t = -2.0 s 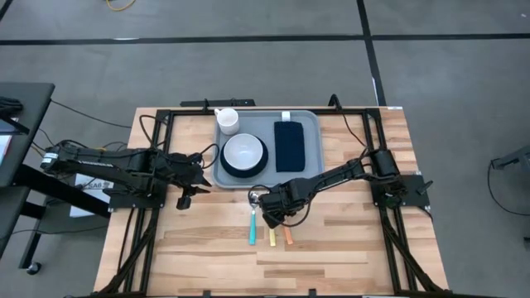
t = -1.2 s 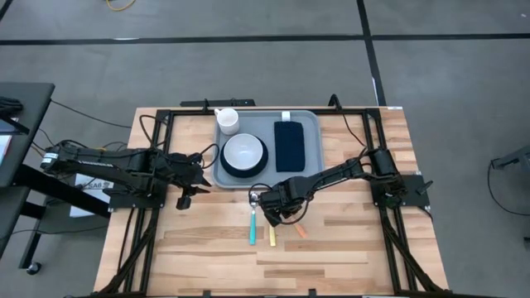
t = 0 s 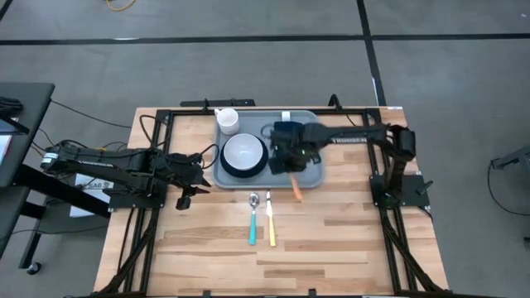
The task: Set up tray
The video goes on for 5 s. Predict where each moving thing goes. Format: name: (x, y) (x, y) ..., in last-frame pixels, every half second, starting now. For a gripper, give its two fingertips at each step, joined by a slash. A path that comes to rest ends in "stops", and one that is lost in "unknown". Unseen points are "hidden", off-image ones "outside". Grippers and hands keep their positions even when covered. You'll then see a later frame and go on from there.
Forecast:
fork with orange handle: (291, 175) (288, 159) (288, 148) stops
robot's left gripper: (211, 187)/(210, 192) (211, 187)/(210, 192) (211, 187)/(210, 192) (211, 187)/(210, 192) (211, 187)/(210, 192) (211, 187)/(210, 192) (213, 188)/(212, 193) (229, 192)/(228, 196) (245, 191)/(246, 194) (252, 187)/(254, 190) (249, 198)/(252, 200)
robot's right gripper: (289, 172)/(290, 172) (285, 153)/(286, 153) (286, 147)/(287, 147) (290, 145)/(291, 145) (288, 147)/(291, 147) (287, 147)/(291, 147) (294, 155)/(298, 152) (309, 170)/(312, 165) (326, 153)/(328, 147) (341, 131)/(344, 126) (340, 142)/(342, 136)

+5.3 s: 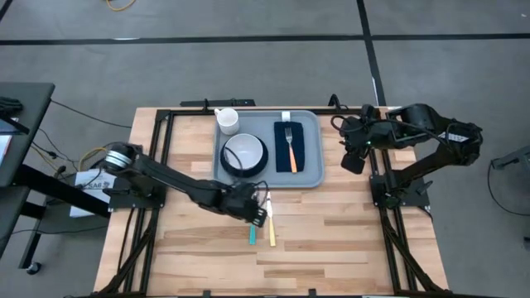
spoon with teal handle: (253, 219) (253, 219) (253, 219) (253, 219) (253, 219) (253, 219) (253, 219) (253, 219) (253, 219) (255, 217) (268, 206)
robot's left gripper: (255, 211)/(258, 213) (256, 214)/(261, 216) (252, 212)/(257, 213) (251, 208)/(259, 211) (251, 211)/(258, 213) (251, 210)/(258, 212) (251, 212)/(258, 214) (250, 216)/(256, 217) (252, 216)/(253, 216) (256, 213)/(257, 214) (269, 204)/(270, 205)
robot's right gripper: (340, 143)/(342, 137) (341, 142)/(343, 137) (352, 138)/(354, 132) stops

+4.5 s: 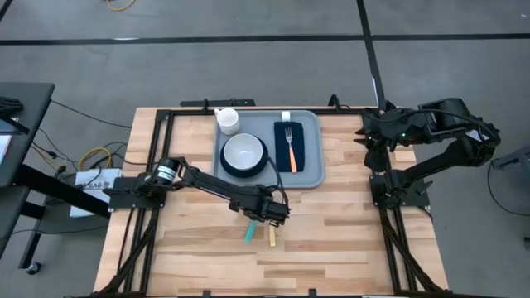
spoon with teal handle: (255, 217) (268, 206) (280, 174) (282, 153) (283, 147) (287, 147) (287, 144) (280, 146) (264, 169) (260, 190) hidden
robot's left gripper: (256, 213)/(257, 214) (269, 204)/(270, 205) (282, 169)/(283, 169) (282, 150)/(283, 150) (282, 142)/(283, 142) (287, 144)/(288, 144) (286, 145)/(288, 145) (284, 134)/(285, 134) (267, 163)/(268, 163) (264, 187)/(265, 188) (268, 181)/(269, 183)
robot's right gripper: (354, 141)/(356, 135) (354, 140)/(356, 134) (361, 138)/(363, 132) (363, 137)/(364, 131) (362, 137)/(363, 131) (362, 137)/(363, 131) (362, 137)/(363, 131) (362, 137)/(363, 131) (336, 165)/(336, 159) (303, 184)/(302, 178) (284, 199)/(283, 189)

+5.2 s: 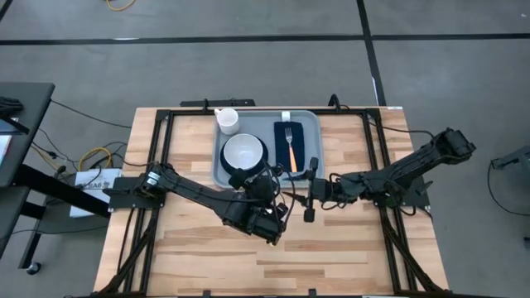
spoon with teal handle: hidden hidden hidden hidden hidden hidden hidden hidden hidden (283, 175) (296, 163)
robot's right gripper: (281, 191)/(283, 180) (281, 181)/(285, 168) (281, 177)/(283, 169) (282, 173)/(282, 173) (281, 175)/(281, 174) (281, 180)/(282, 176) (279, 175)/(280, 171) (279, 169)/(279, 169) (282, 172)/(282, 172) (294, 168)/(294, 168) (309, 156)/(309, 156)

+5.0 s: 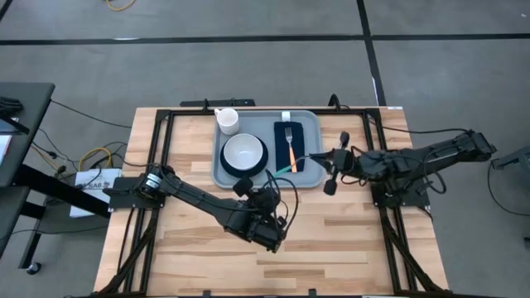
spoon with teal handle: (296, 163) (296, 168) (287, 147) (287, 145) (280, 144) stops
robot's left gripper: (270, 190)/(271, 191) (269, 189)/(271, 190) (256, 174)/(258, 175) (209, 127)/(210, 129) (210, 142)/(212, 143) (214, 146)/(215, 147) (215, 149)/(216, 150) (216, 152)/(217, 153) stops
robot's right gripper: (309, 156)/(309, 156) (305, 150)/(305, 150) (292, 126)/(292, 126) (291, 125)/(291, 125) (283, 122)/(283, 122) (285, 117)/(285, 117) (283, 124)/(283, 124) stops

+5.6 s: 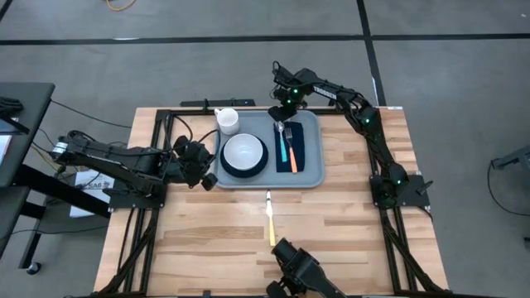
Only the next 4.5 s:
robot's left gripper: (215, 156)/(216, 157) (214, 157)/(215, 159) (215, 158)/(215, 160) (215, 159)/(216, 160) (215, 159)/(216, 160) (211, 161)/(212, 163) (205, 173)/(205, 174) (178, 175)/(178, 176) (170, 179)/(169, 180) (169, 180)/(169, 182)
robot's right gripper: (281, 122)/(281, 122) (282, 125)/(282, 125) (283, 125)/(283, 125) (282, 125)/(283, 124) (281, 122)/(286, 120) (281, 120)/(286, 116) (271, 163)/(276, 159) (261, 194)/(267, 191) (265, 217)/(271, 215) (264, 218)/(271, 215)

